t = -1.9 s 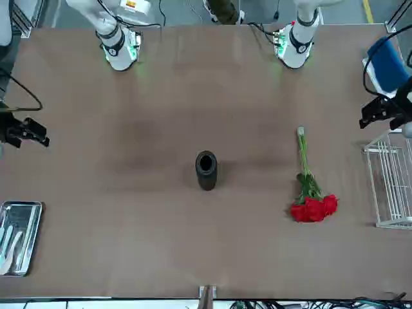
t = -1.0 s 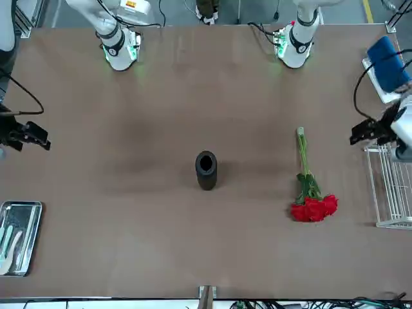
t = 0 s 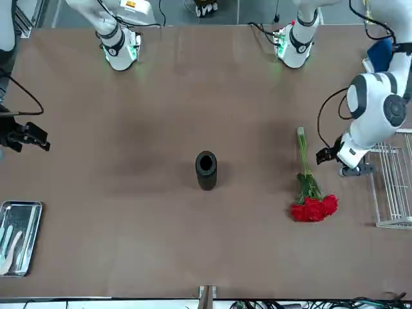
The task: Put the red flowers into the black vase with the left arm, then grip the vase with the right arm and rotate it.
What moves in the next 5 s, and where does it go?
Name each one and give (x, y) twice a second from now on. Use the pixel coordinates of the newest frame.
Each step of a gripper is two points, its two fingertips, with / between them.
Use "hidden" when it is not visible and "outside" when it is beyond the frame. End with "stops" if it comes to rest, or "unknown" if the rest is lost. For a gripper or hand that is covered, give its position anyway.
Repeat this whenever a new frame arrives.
red rose bouquet: (311, 185) (311, 185) (311, 185) (313, 186) (321, 188) (330, 191) (340, 191) (333, 182) (306, 164) (274, 142) (252, 126)
left gripper: (49, 150)/(46, 138) (49, 150)/(46, 138) (49, 150)/(46, 138) (49, 150)/(46, 138) (49, 150)/(46, 138) (49, 150)/(46, 138) (49, 150)/(46, 138) (47, 152)/(44, 139) (44, 149)/(41, 136) (42, 144)/(39, 131) (47, 140)/(44, 127)
right gripper: (317, 164)/(317, 154) (305, 166)/(305, 158) (301, 171)/(303, 162) (304, 171)/(306, 166) (310, 171)/(312, 167) (315, 173)/(318, 169) (319, 173)/(322, 170) (301, 173)/(303, 167) (272, 167)/(275, 162) (246, 158)/(251, 154) (229, 147)/(236, 143)

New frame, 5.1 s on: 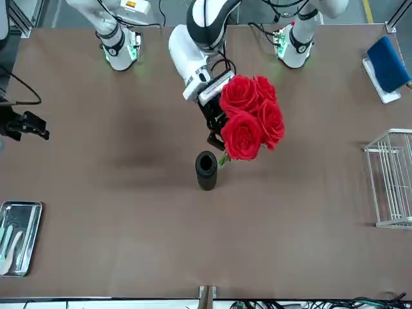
red rose bouquet: (248, 124) (234, 121) (221, 119) (213, 119) (215, 123) (216, 127) (216, 132) (215, 141) (215, 144) (215, 148) (216, 149)
right gripper: (227, 144)/(233, 140) (218, 140)/(224, 137) (209, 136)/(216, 133) (204, 135)/(211, 132) (205, 139)/(212, 136) (206, 142)/(212, 139) (206, 145)/(212, 142) (207, 152)/(213, 148) (207, 154)/(214, 150) (207, 156)/(215, 152) (203, 157)/(218, 149)

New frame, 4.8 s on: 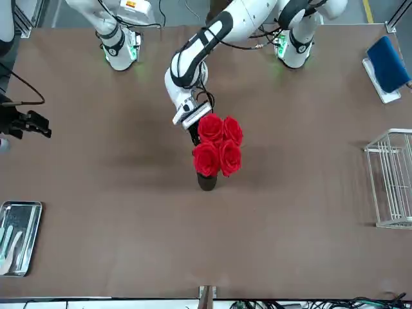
red rose bouquet: (216, 151) (216, 146) (214, 144) (213, 141) (211, 139) (213, 142) (214, 144) (212, 145) (211, 146) (209, 146) (206, 148)
right gripper: (206, 157)/(216, 151) (199, 158)/(221, 145) (197, 160)/(222, 147) (196, 162)/(222, 149) (196, 161)/(221, 149) (197, 164)/(221, 152) stops

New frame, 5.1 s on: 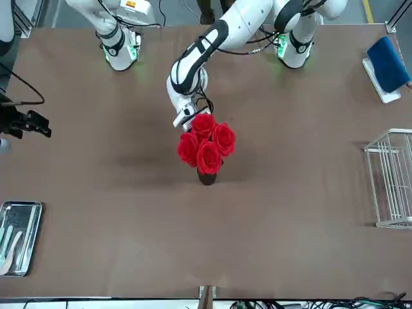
red rose bouquet: (206, 149) (203, 149) (200, 149) (197, 146) stops
left gripper: (50, 137)/(48, 125) (50, 137)/(48, 125) (50, 137)/(48, 125) (51, 137)/(48, 124) (51, 136)/(48, 124) (51, 136)/(48, 124) (51, 136)/(49, 124) (52, 136)/(50, 124) (57, 140)/(55, 128) (86, 155)/(84, 144) (125, 166)/(124, 155)
right gripper: (198, 165)/(218, 158) (196, 162)/(217, 155) (194, 157)/(216, 149) (189, 148)/(214, 138) (188, 144)/(214, 132) (187, 141)/(213, 130) (186, 138)/(211, 126) (181, 129)/(206, 116) (182, 111)/(204, 96) (198, 109)/(219, 91) (227, 117)/(250, 96)

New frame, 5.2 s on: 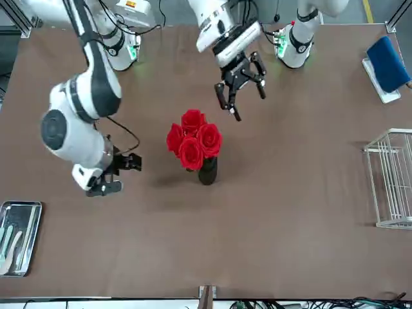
red rose bouquet: (196, 146) (196, 146) (197, 145) (205, 141) (210, 139) (214, 136) stops
left gripper: (140, 170)/(140, 158) (157, 185)/(157, 174) (176, 177)/(176, 166) (190, 167)/(189, 157) (200, 159)/(197, 148) (206, 156)/(203, 144) (207, 154)/(204, 143) (207, 154)/(204, 143) stops
right gripper: (239, 120)/(264, 98) (290, 158)/(317, 135) (324, 152)/(335, 127) (343, 135)/(347, 118) (342, 127)/(343, 112) (337, 125)/(337, 110) (331, 126)/(330, 112) (327, 128)/(325, 113) (324, 128)/(322, 114) (321, 128)/(320, 114) (319, 129)/(317, 115)

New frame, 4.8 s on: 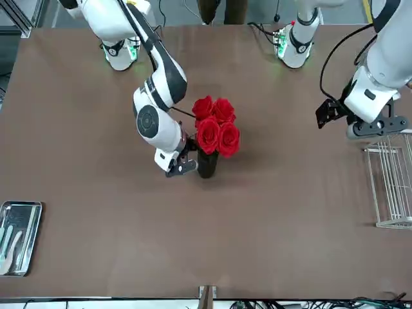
red rose bouquet: (214, 134) (215, 133) (214, 134) (213, 135) (212, 136) (208, 134) (201, 131) (191, 127) (188, 128) (189, 129) (189, 131)
black vase: (207, 159) (207, 159) (206, 159) (205, 160) (204, 160) (208, 158) (203, 159) (191, 163) (190, 167) (191, 171) (192, 174)
left gripper: (209, 152)/(203, 140) (210, 151)/(204, 140) (209, 152)/(203, 141) (209, 152)/(201, 142) (209, 153)/(200, 143) (204, 155)/(200, 145) (200, 155)/(193, 150) (197, 154)/(181, 158) (198, 159)/(179, 163) (200, 164)/(180, 165) (201, 166)/(181, 167)
right gripper: (320, 128)/(318, 114) (318, 130)/(316, 116) (318, 130)/(316, 116) (317, 130)/(316, 116) (317, 131)/(316, 117) (337, 130)/(338, 115) (346, 129)/(347, 113) (348, 126)/(350, 110) (351, 126)/(353, 110) (347, 127)/(349, 113) (346, 127)/(348, 112)

